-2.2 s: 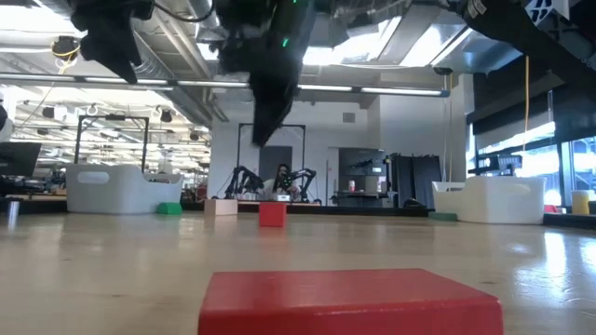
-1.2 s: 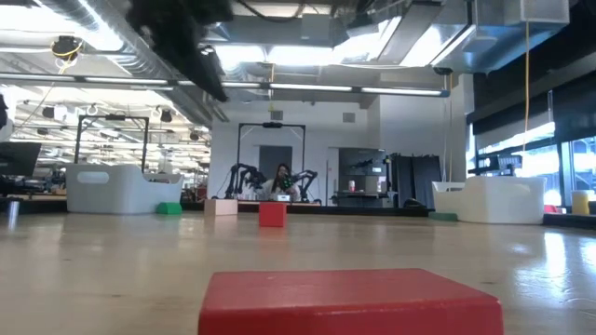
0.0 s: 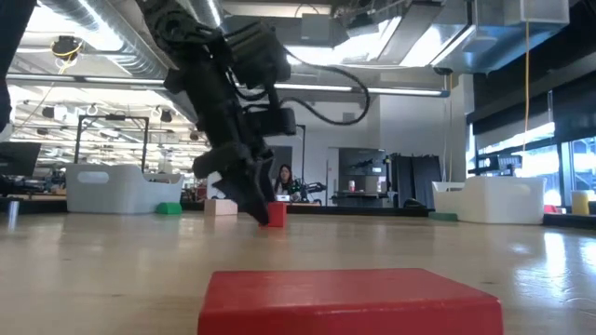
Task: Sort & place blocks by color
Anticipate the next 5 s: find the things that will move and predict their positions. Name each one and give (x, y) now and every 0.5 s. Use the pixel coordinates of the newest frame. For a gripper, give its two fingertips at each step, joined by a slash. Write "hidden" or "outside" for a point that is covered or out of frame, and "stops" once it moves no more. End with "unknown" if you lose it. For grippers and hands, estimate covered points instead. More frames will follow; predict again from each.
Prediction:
red cube: (272, 214) (273, 214) (240, 181) (92, 86) (4, 29) hidden hidden hidden hidden hidden hidden
robot's left gripper: (274, 214)/(265, 223) (276, 218)/(272, 223) (243, 189)/(239, 188) (143, 92)/(134, 79) outside outside outside outside outside (104, 75)/(102, 59) (126, 85)/(123, 75)
robot's right gripper: outside/(361, 6) outside/(360, 5) outside/(357, 4) outside outside outside outside outside outside outside/(368, 16) (489, 32)/(479, 65)

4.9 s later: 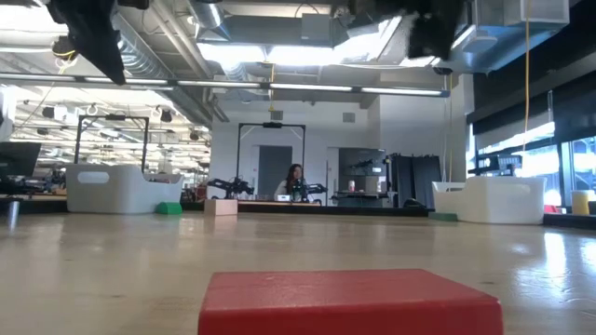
long natural wooden block: hidden hidden hidden hidden hidden hidden hidden hidden (356, 107) (307, 71) (288, 57)
robot's left gripper: (123, 84)/(120, 73) (129, 91)/(123, 82) (134, 93)/(126, 86) (140, 98)/(137, 92) (142, 100)/(141, 94) (142, 100)/(141, 94) (142, 100)/(141, 94) (147, 94)/(149, 80) (204, 69)/(211, 50) (240, 45)/(245, 19) (252, 36)/(258, 9)
robot's right gripper: (452, 27)/(445, 57) outside outside outside outside outside outside (507, 187)/(508, 178) (364, 118)/(369, 113) (306, 82)/(312, 78) (302, 82)/(307, 78)

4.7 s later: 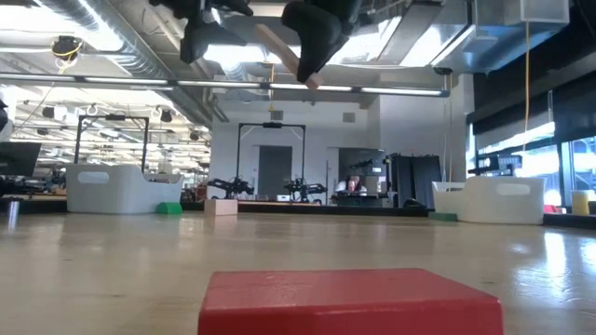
long natural wooden block: (288, 57) (288, 57) (288, 61) (285, 61) (283, 61) (280, 61) (278, 61) (278, 61) (278, 61) (267, 67) (209, 95)
robot's left gripper: (246, 42)/(252, 16) (254, 47)/(262, 23) (255, 50)/(264, 27) (253, 50)/(264, 28) (265, 57)/(276, 35) (268, 51)/(274, 42) (269, 51)/(274, 41) (263, 60)/(269, 48) (264, 58)/(269, 49) (265, 56)/(268, 51) (240, 80)/(244, 77)
robot's right gripper: (302, 81)/(307, 78) (301, 82)/(307, 78) (302, 86)/(307, 82) (299, 84)/(304, 81) (294, 83)/(300, 80) (293, 82)/(299, 80) (293, 83)/(299, 80) (293, 82)/(298, 79) (293, 82)/(298, 79) (293, 82)/(299, 79) (289, 85)/(298, 82)

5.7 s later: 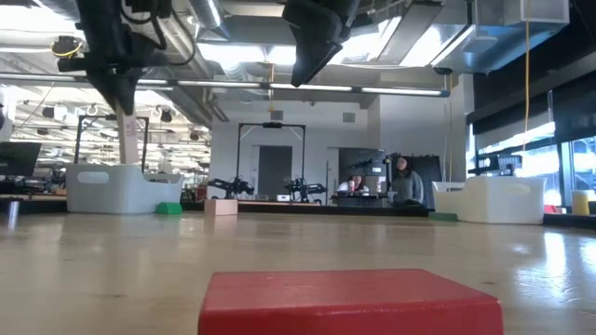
long natural wooden block: (128, 134) (121, 155) hidden hidden hidden hidden hidden hidden hidden hidden hidden
red rectangular block: (348, 309) (348, 309) (348, 309) (348, 309) (348, 309) (348, 309) (348, 309) (348, 309) (348, 309) (298, 290) (248, 239)
robot's left gripper: (125, 114)/(130, 114) (115, 123)/(124, 124) (125, 133)/(134, 135) (141, 117)/(148, 115) (143, 93)/(145, 85) (139, 83)/(137, 75) (107, 72)/(98, 63) (102, 64)/(93, 55) stops
robot's right gripper: (295, 86)/(303, 83) (295, 86)/(303, 83) (297, 88)/(304, 85) (298, 90)/(301, 86) (332, 69)/(318, 92) (388, 61)/(347, 101) (351, 52)/(287, 138) (392, 144)/(302, 189) outside/(351, 319) (340, 328)/(328, 305) (247, 250)/(262, 239)

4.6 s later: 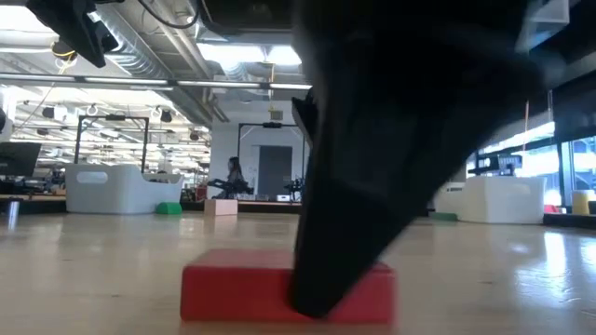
red rectangular block: (288, 287) (237, 227) (197, 170) (175, 67) (175, 61) (175, 61) (176, 61) (176, 61) (177, 60) (176, 65) (174, 71)
robot's left gripper: (102, 64)/(93, 55) (98, 66)/(98, 55) (102, 74)/(105, 64) (126, 51)/(129, 38) (141, 50)/(144, 36) (157, 60)/(160, 47) (158, 59)/(160, 46) (156, 56)/(159, 43) (162, 60)/(165, 47) (175, 66)/(177, 57) (174, 71)/(175, 66)
robot's right gripper: (323, 317)/(317, 295) (240, 235)/(257, 226) (197, 179)/(211, 173) (172, 74)/(184, 71) (175, 66)/(186, 62) (176, 67)/(187, 63) (177, 68)/(188, 64) stops

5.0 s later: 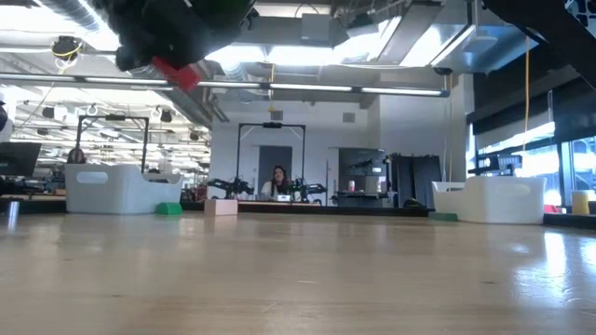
red rectangular block: (174, 71) (78, 68) hidden hidden hidden hidden hidden hidden hidden hidden hidden
robot's left gripper: (174, 71)/(175, 66) (35, 45)/(30, 37) outside outside outside outside outside outside (121, 63)/(118, 43) (189, 73)/(195, 64) (211, 112)/(217, 106)
robot's right gripper: (177, 67)/(191, 61) (170, 28)/(186, 29) (200, 36)/(211, 37) (248, 40)/(256, 42) (259, 51)/(265, 51) (256, 50)/(260, 55) (257, 52)/(263, 57) (286, 32)/(287, 41) (341, 41)/(342, 49) (341, 63)/(345, 70) (340, 73)/(348, 82)

